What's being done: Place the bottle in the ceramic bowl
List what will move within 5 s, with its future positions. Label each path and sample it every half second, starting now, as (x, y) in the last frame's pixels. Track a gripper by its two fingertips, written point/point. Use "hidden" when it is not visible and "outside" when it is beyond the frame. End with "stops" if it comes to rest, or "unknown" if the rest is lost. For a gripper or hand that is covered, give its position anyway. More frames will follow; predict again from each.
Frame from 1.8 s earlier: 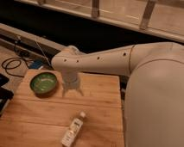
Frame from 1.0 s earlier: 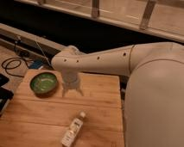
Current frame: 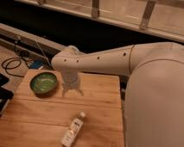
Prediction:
plastic bottle with white label: (73, 131) (73, 131) (73, 131) (73, 131) (73, 131) (73, 131) (73, 131) (73, 131) (76, 136) (75, 136) (74, 128)
robot's right gripper: (65, 97)/(83, 95) (65, 96)/(83, 95) (65, 90)/(84, 90) (63, 97)/(82, 96) (65, 102)/(83, 102) (68, 105)/(85, 105) (72, 115)/(89, 117) (71, 125)/(89, 128) (70, 136)/(84, 138) (75, 137)/(77, 137) (75, 126)/(76, 126)

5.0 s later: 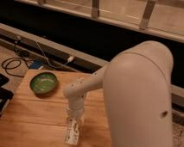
plastic bottle with white label: (74, 128) (73, 118) (71, 109) (63, 98) (55, 89) (54, 87) (54, 81) (51, 86) (47, 85) (43, 78) (43, 77)
robot's right gripper: (75, 126)/(76, 126) (73, 108)/(75, 108) (73, 107)/(74, 107) (59, 94)/(60, 94) (53, 87)/(54, 87) (52, 87)/(54, 87) (52, 79)/(53, 79) (50, 85)/(51, 85) (44, 86)/(45, 86) (39, 76)/(40, 76) (39, 74)/(40, 74)

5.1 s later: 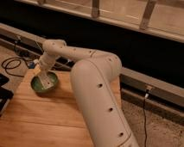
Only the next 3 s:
plastic bottle with white label: (44, 77) (44, 77) (42, 76) (40, 75) (39, 75) (40, 77) (41, 78)
robot's right gripper: (40, 75)/(41, 74) (40, 75)/(41, 74) (40, 74)/(41, 74) (34, 72)/(34, 71) (33, 74)/(37, 72) (29, 76)/(41, 70) (29, 76)/(42, 69)

